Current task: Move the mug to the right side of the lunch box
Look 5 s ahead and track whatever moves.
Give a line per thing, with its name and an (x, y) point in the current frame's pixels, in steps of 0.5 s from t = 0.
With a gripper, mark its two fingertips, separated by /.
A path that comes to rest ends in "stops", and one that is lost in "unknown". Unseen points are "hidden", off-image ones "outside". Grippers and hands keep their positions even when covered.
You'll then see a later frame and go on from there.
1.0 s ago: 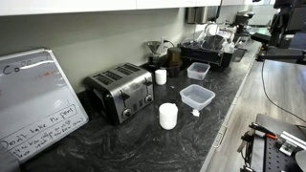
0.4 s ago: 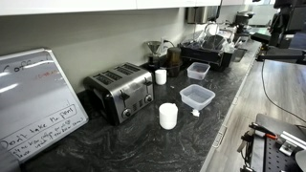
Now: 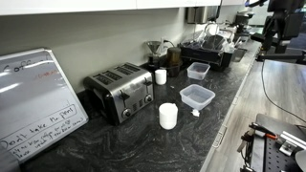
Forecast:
gripper: (266, 48)/(278, 53) (226, 61)/(239, 72) (208, 66)/(224, 75) (200, 72)/(219, 80) (182, 92)/(204, 99) (174, 96)/(194, 103) (170, 98)/(188, 105) (169, 101)/(187, 108) (169, 105)/(183, 111) (173, 107)/(178, 109) (174, 107)/(176, 108)

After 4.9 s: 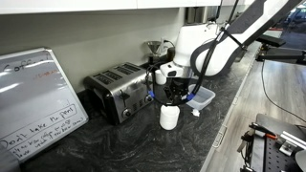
white mug: (170, 117) (175, 107) (180, 97) (186, 87) (193, 83) (201, 78) (208, 74) (204, 76) (206, 70) (206, 75) (207, 80)
gripper: (174, 107)/(176, 108) (174, 106)/(177, 107) (179, 94)/(182, 95) (193, 83)/(195, 84) (206, 76)/(208, 78) (212, 76)/(214, 77) (218, 72)/(220, 73) (214, 76)/(215, 77) (216, 69)/(217, 70) (220, 71)/(221, 72) (218, 82)/(219, 83)

